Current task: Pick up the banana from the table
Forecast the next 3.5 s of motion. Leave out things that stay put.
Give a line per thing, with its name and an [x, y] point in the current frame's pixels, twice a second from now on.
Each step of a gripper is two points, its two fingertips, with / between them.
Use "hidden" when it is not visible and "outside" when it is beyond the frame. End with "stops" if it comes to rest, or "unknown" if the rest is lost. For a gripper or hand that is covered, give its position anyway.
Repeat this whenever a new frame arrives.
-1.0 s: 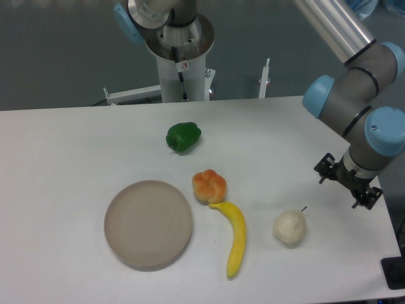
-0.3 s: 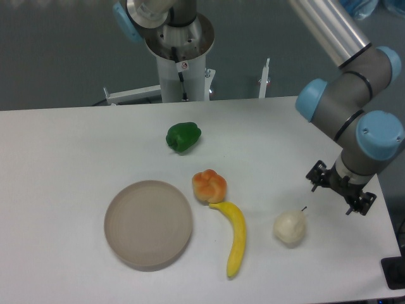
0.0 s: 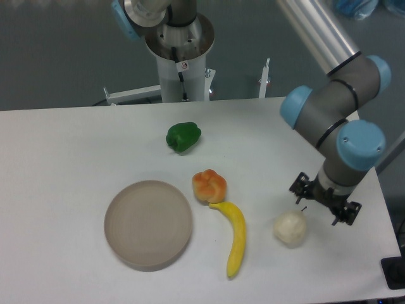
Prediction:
yellow banana: [235, 236] [235, 236] [235, 236] [235, 236] [236, 236] [239, 237] [272, 216] [310, 187]
gripper: [338, 220]/[304, 200] [301, 239]/[266, 225] [286, 250]/[250, 238] [260, 254]/[226, 242] [247, 254]/[225, 246] [241, 255]/[236, 253] [268, 247]/[264, 245] [310, 204]/[306, 202]

